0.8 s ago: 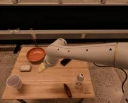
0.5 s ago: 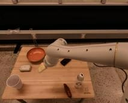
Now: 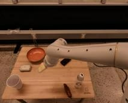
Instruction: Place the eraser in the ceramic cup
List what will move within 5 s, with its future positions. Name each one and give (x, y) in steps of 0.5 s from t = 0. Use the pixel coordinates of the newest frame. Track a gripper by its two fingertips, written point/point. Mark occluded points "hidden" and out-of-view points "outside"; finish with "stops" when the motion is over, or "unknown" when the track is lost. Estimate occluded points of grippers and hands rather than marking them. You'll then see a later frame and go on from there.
black eraser: (66, 61) (66, 61) (66, 61) (66, 61) (66, 61) (66, 61) (66, 61) (66, 61) (66, 61) (64, 60) (57, 59)
robot's right gripper: (40, 71)/(54, 65) (40, 71)/(54, 65) (40, 71)/(54, 65) (41, 69)/(55, 64) (49, 62)/(62, 59) (58, 59)/(69, 59) (61, 59)/(72, 60) (61, 59)/(72, 60) (63, 59)/(70, 60) (64, 58)/(66, 58) (57, 56)/(58, 56)

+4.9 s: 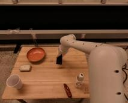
black eraser: (60, 59) (46, 61) (33, 64) (20, 67) (15, 68) (15, 69) (13, 70) (8, 72) (5, 75) (6, 77) (9, 77)
robot's right gripper: (59, 56)/(60, 56) (49, 57)/(50, 56) (32, 62)/(33, 61) (16, 64)/(17, 64) (13, 66)/(14, 65) (13, 66)/(14, 65) (9, 70)/(10, 69) (6, 70)/(6, 69) (0, 75)/(1, 73) (0, 81)/(4, 72) (3, 82)/(8, 69)

